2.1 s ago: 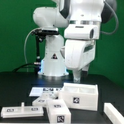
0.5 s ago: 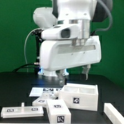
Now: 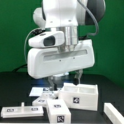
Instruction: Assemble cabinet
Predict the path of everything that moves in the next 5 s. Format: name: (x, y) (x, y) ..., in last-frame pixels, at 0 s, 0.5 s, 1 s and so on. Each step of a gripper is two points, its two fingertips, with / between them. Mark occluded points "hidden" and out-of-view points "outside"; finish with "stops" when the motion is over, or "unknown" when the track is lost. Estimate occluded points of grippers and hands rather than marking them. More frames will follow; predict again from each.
white rectangular block with tags: (59, 112) (59, 112) (59, 112) (59, 112) (59, 112) (59, 107) (53, 90) (42, 89) (29, 87) (25, 89) (24, 91)
gripper: (55, 90)/(74, 85) (46, 98)/(67, 93) (49, 103)/(71, 100) (47, 108)/(69, 105) (50, 114)/(69, 111) (50, 110)/(68, 107) (44, 92)/(63, 89) (28, 87)/(46, 83) (23, 88)/(40, 84) (18, 90)/(34, 87) (12, 96)/(28, 93)

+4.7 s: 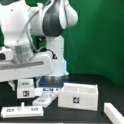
white rectangular block with tags: (26, 89) (23, 93) (21, 97) stops
white cabinet body with shelf: (78, 97) (78, 97) (78, 97) (78, 97) (78, 97) (78, 97) (78, 97) (78, 97) (78, 97) (77, 96) (75, 94)
gripper: (17, 91)/(33, 89) (12, 96)/(28, 94) (13, 92)/(31, 90) (34, 84)/(53, 83) (33, 85)/(52, 83) (57, 85)/(76, 86) (71, 84)/(90, 85) (78, 84)/(97, 87) (84, 95)/(103, 97) (90, 96)/(97, 97) (92, 96)/(95, 97)

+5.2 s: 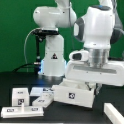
white cabinet body with shelf: (75, 93) (77, 90) (79, 87) (82, 86) (85, 95) (85, 102) (89, 105) (96, 109) (95, 111) (95, 113) (95, 113)
gripper: (92, 94)/(94, 94) (92, 89)/(94, 90) (86, 84)/(88, 84) (84, 86)/(85, 87) (82, 94)/(83, 94) (80, 103)/(81, 104) (84, 109)/(85, 110) (90, 114)/(91, 116) (90, 118)/(91, 120) (89, 116)/(92, 123) (86, 105)/(94, 117)

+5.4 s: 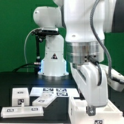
white cabinet door with handle: (45, 100) (45, 100) (45, 100) (45, 100) (45, 100) (45, 100) (45, 100) (45, 100) (44, 100) (49, 97) (53, 93)
gripper: (83, 100)/(90, 112) (73, 89)/(80, 100) (70, 88)/(74, 99) (62, 85)/(62, 96) (54, 87)/(50, 95) (54, 89)/(49, 97) (50, 91)/(43, 98) (47, 92)/(39, 99) (46, 95)/(41, 100) (44, 97)/(43, 98) (55, 85)/(55, 86)

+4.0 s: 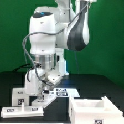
white cabinet door with handle: (44, 100) (49, 97) (53, 93) (62, 89) (78, 84) (86, 85) (90, 86) (89, 88) (86, 88) (82, 88) (81, 89)
gripper: (46, 95)/(41, 100) (44, 97)/(43, 98) (55, 85)/(55, 86) (65, 80)/(66, 81) (78, 80)/(78, 81) (88, 81)/(89, 82) (90, 81)/(90, 82) (87, 84)/(88, 85) (82, 83)/(83, 83) (83, 84)/(83, 84) (79, 84)/(80, 85)

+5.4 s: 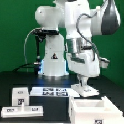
white cabinet door with handle: (85, 90) (89, 90) (92, 90) (92, 90) (92, 89) (92, 89) (92, 90) (93, 91) (94, 93) (97, 98) (99, 100)
gripper: (83, 86)/(84, 86) (87, 85)/(88, 86) (91, 86)/(91, 87) (95, 86)/(95, 87) (92, 84)/(92, 85) (92, 85)/(93, 85) (91, 85)/(92, 86) (94, 87)/(94, 87) (95, 89)/(95, 90) (97, 92)/(98, 93) (98, 94)/(99, 94)

